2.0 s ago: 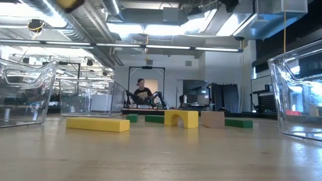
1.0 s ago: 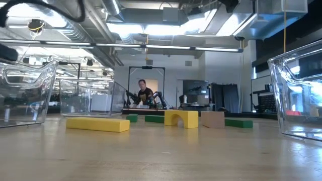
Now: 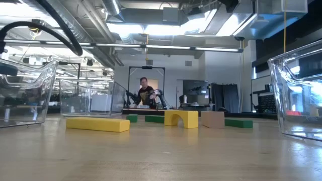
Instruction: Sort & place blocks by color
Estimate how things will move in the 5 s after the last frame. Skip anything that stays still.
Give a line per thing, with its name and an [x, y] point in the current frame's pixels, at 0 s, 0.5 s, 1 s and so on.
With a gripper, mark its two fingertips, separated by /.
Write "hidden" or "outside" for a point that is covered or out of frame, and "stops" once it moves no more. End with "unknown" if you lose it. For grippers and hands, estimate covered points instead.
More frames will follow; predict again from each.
large tan block: [213, 119] [213, 119] [213, 119] [213, 119] [213, 119] [213, 119] [213, 119] [213, 119] [218, 114] [210, 55] [200, 7]
robot's right gripper: outside outside outside outside outside [215, 43]/[229, 59] [195, 91]/[218, 100] [198, 115]/[223, 121] [212, 118]/[221, 120] [212, 67]/[216, 73] outside/[193, 11]

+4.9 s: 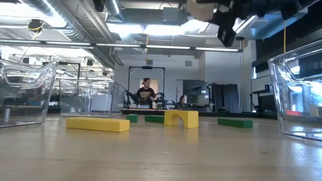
large tan block: [201, 9] [196, 1] [186, 0] hidden hidden hidden hidden hidden hidden hidden hidden
robot's right gripper: [196, 5]/[195, 17] outside/[191, 6] outside outside outside outside [264, 7]/[260, 22] outside outside outside outside

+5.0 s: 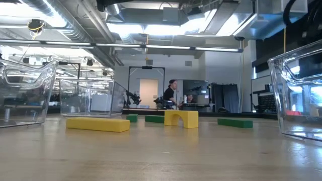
small tan block: [181, 116] [181, 116] [181, 116] [181, 116] [181, 116] [181, 116] [181, 116] [181, 116] [181, 116] [203, 108] [214, 51]
robot's right gripper: outside outside/[285, 35] outside/[213, 20] outside outside [188, 10]/[193, 29] [172, 88]/[188, 98] [165, 109]/[183, 117] [173, 114]/[185, 118] [189, 107]/[195, 108] [214, 51]/[217, 60]

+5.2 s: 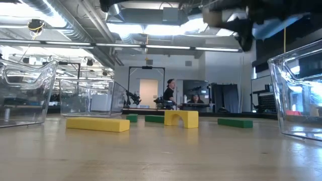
small tan block: [212, 17] [207, 3] hidden hidden hidden hidden hidden hidden hidden hidden hidden
robot's right gripper: [208, 13]/[208, 25] outside/[204, 7] outside outside outside outside outside/[271, 7] outside/[216, 10] [194, 26]/[201, 45] [174, 100]/[187, 102] [179, 116]/[193, 115]

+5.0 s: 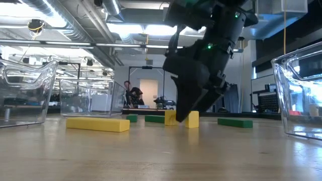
yellow arch block: [182, 119] [186, 119] [190, 74] [193, 19] [171, 15] [167, 11] [164, 7] [147, 12] [124, 2] hidden hidden
robot's left gripper: outside outside outside [140, 2]/outside [162, 12]/outside [163, 13]/outside [162, 9]/outside [146, 19]/[145, 9] [113, 1]/outside outside outside
robot's right gripper: [179, 116]/[193, 115] [187, 123]/[195, 121] [223, 88]/[225, 91] [192, 22]/[194, 31] [176, 22]/[177, 31] [169, 14]/[169, 24] [167, 11]/[167, 22] [186, 9]/[186, 32] [231, 33]/[232, 58] outside outside

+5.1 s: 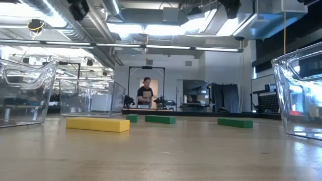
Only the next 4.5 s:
yellow arch block: hidden [0, 15] [2, 74] [2, 88] [1, 103] [0, 98] stops
robot's left gripper: outside outside [2, 73]/outside [0, 94]/outside [4, 96]/outside outside [70, 14]/outside [122, 9]/outside [119, 68]/[105, 58] [113, 117]/[93, 118]

